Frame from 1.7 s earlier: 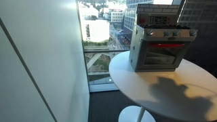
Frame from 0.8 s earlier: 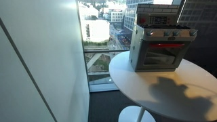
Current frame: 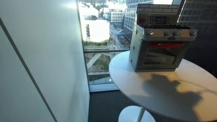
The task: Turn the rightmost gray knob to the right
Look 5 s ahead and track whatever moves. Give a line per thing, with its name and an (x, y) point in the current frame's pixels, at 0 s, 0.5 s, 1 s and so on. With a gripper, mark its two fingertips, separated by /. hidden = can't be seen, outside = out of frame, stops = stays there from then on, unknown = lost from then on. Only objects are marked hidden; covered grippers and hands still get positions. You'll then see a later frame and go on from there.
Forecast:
gripper: outside outside outside outside/(208, 23) (213, 29)/(200, 26) (212, 30)/(199, 27) (206, 33)/(193, 29) (202, 33)/(190, 28) (200, 33)/(189, 27) (198, 33)/(188, 27) (197, 33)/(186, 27)

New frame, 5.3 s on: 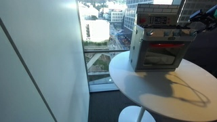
gripper: (196, 33)/(185, 26) (195, 33)/(186, 25) (194, 33)/(187, 27) (192, 33)/(189, 30) (192, 33)/(189, 30) (192, 33)/(189, 30) (191, 33)/(189, 30) (191, 33)/(190, 30) (191, 33)/(190, 29) (191, 33)/(190, 28) (192, 34)/(187, 22)

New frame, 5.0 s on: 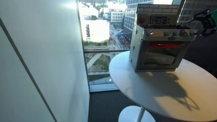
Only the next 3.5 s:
gripper: (192, 34)/(187, 22) (192, 34)/(186, 24) (194, 34)/(186, 25) (199, 33)/(189, 25) (207, 31)/(195, 24) outside/(205, 25) outside outside

